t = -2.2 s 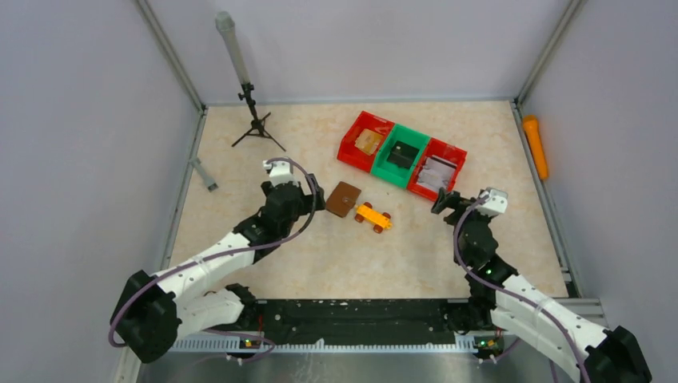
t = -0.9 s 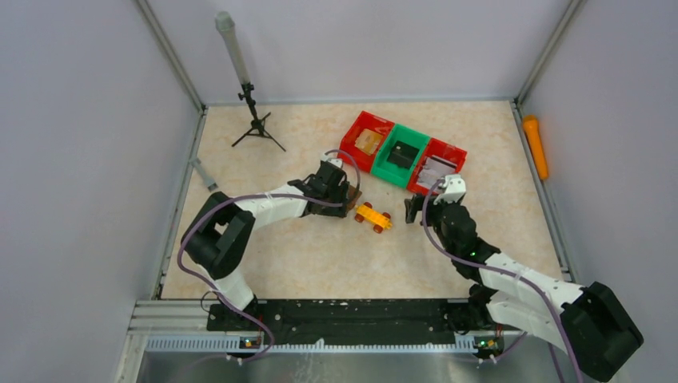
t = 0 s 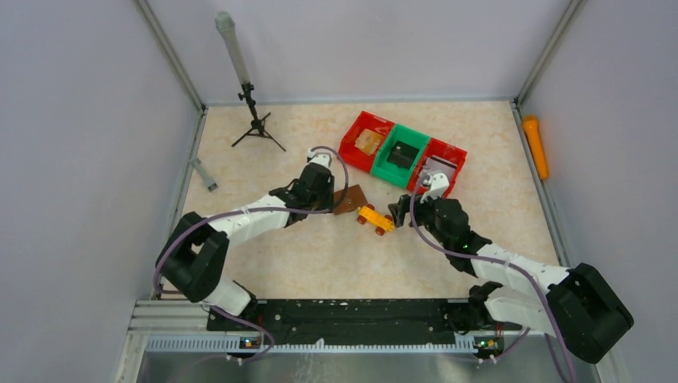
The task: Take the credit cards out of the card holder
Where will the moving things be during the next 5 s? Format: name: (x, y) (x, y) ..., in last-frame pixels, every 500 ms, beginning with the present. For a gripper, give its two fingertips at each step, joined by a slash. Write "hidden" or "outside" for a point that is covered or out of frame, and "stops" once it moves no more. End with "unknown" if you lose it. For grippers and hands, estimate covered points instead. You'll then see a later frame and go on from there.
brown card holder: (347, 199) (349, 202) (353, 207) (353, 213) (354, 214) (355, 214) (357, 212) (354, 215) (353, 218) stops
yellow toy car: (375, 219) (378, 221) (383, 224) (386, 226) (391, 229) stops
robot's left gripper: (324, 202)/(332, 203) (330, 191)/(340, 191) (338, 204)/(347, 204) (338, 214)/(347, 215) (342, 215)/(342, 215) (339, 212)/(343, 212) (345, 217)/(352, 218) (348, 220)/(350, 220) (351, 210)/(351, 210) (337, 208)/(348, 207) (336, 216)/(353, 213)
robot's right gripper: (390, 204)/(414, 197) (389, 205)/(413, 198) (386, 205)/(409, 196) (382, 208)/(404, 199) (372, 213)/(392, 203) (368, 213)/(383, 206) (366, 213)/(371, 211) stops

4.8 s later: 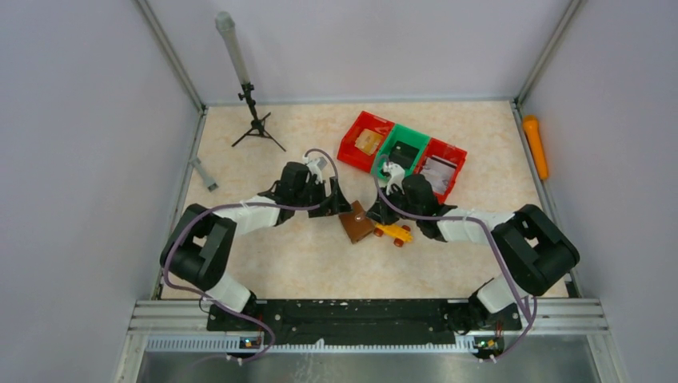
robot's left gripper: (335, 212)/(353, 209) (337, 216)/(353, 213) (343, 216)/(353, 214) (339, 216)/(354, 214) (339, 208)/(353, 208) (348, 206)/(358, 211) (359, 214)/(362, 218) (354, 212)/(355, 213) (353, 214)/(354, 214) (347, 211)/(349, 211) (346, 209)/(348, 210)
robot's right gripper: (366, 214)/(367, 213) (362, 218)/(375, 213) (355, 218)/(365, 214) (366, 216)/(366, 216) (374, 209)/(374, 209) (378, 205)/(378, 205) (376, 208)/(376, 208) (363, 208)/(379, 200) (357, 215)/(374, 205) (356, 210)/(376, 201) (389, 201)/(413, 198)

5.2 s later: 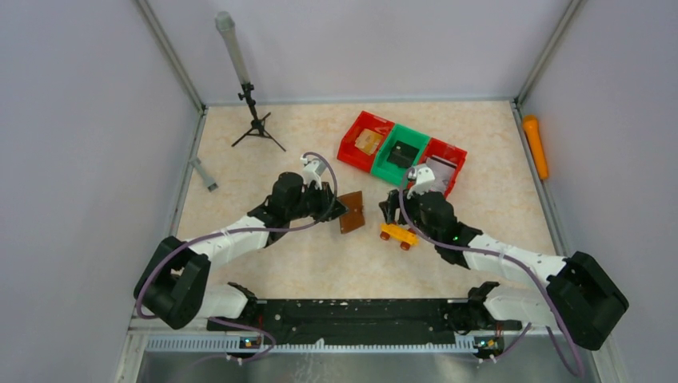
robot's left gripper: (347, 209)/(348, 210) (349, 209)/(351, 209) (351, 209)/(352, 210) (342, 206)/(351, 207) (332, 210)/(350, 210) (335, 209)/(355, 212) (341, 211)/(361, 215) (335, 207)/(345, 207) (335, 213)/(344, 212) (340, 211)/(340, 211) (336, 213)/(336, 213)
robot's right gripper: (381, 203)/(400, 197) (359, 221)/(373, 210) (371, 205)/(374, 204) (374, 206)/(374, 206) (371, 209)/(371, 209) (370, 212)/(370, 212) (368, 212)/(368, 212) (373, 208)/(373, 208) (377, 208)/(377, 208) (377, 208)/(377, 208) (368, 218)/(382, 215)

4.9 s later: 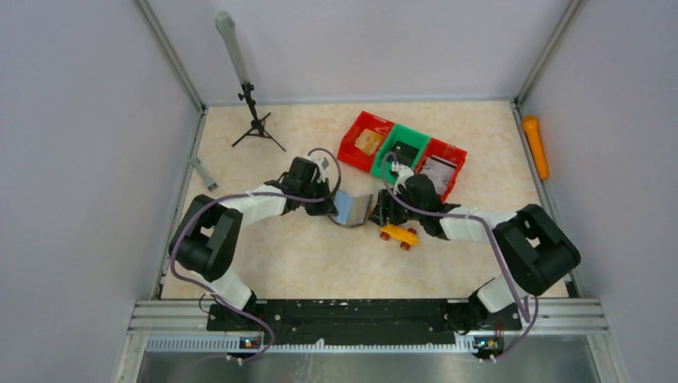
robot's right gripper: (369, 217)/(383, 214) (369, 213)/(380, 211) (365, 213)/(379, 210) (368, 205)/(384, 203) (360, 199)/(372, 199) (359, 200)/(374, 200) (360, 202)/(364, 203) (355, 201)/(370, 202) (360, 195)/(379, 196) (368, 189)/(390, 188) (358, 200)/(379, 200)

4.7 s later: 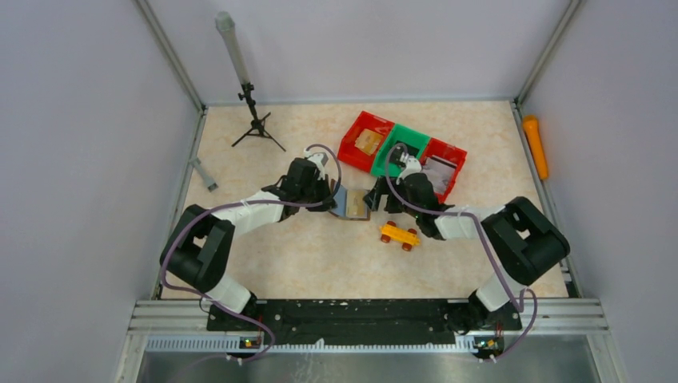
robot's left gripper: (335, 205)/(335, 205) (336, 205)/(336, 205) (335, 205)/(335, 205) (311, 201)/(321, 200) (336, 202)/(341, 202) (339, 201)/(343, 201) (342, 195)/(346, 196) (346, 194)/(346, 194) (342, 197)/(342, 197) (340, 197)/(343, 197) (346, 198)/(348, 198)
robot's right gripper: (365, 198)/(386, 197) (357, 202)/(373, 202) (360, 203)/(360, 203) (363, 204)/(363, 204) (360, 204)/(360, 203) (356, 201)/(356, 201) (359, 198)/(359, 198) stops

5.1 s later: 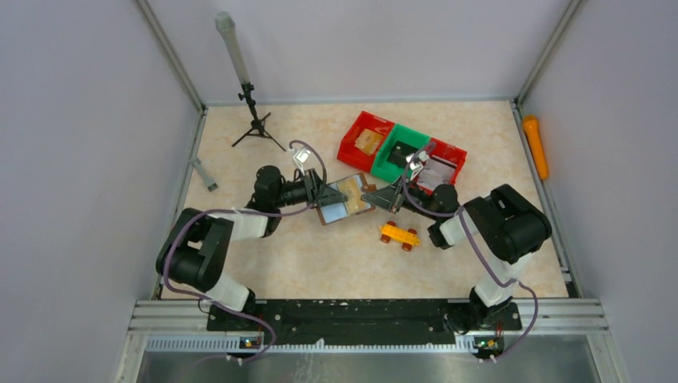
brown card holder: (345, 199) (345, 198) (345, 199) (348, 198) (349, 198) (349, 198) (357, 194) (360, 202) stops
gold credit card: (353, 195) (354, 195) (353, 196) (351, 197) (350, 197) (351, 196) (342, 192) (337, 190) (333, 170) (346, 143) (359, 138)
robot's left gripper: (346, 197)/(348, 197) (346, 197)/(346, 197) (345, 199)/(345, 199) (341, 198)/(342, 198) (342, 201)/(346, 200) (346, 199)/(346, 199) (338, 193)/(338, 193) (331, 190)/(331, 190) (328, 174)/(328, 174) (343, 143)/(343, 143) (356, 135)/(356, 135)
robot's right gripper: (361, 196)/(361, 196) (362, 195)/(362, 195) (362, 197)/(362, 197) (364, 196)/(364, 196) (364, 197)/(364, 197) (364, 197)/(364, 197) (377, 191)/(377, 192) (377, 193)/(378, 193) (373, 207)/(373, 208) (374, 205)/(375, 205) (377, 204)/(378, 204)

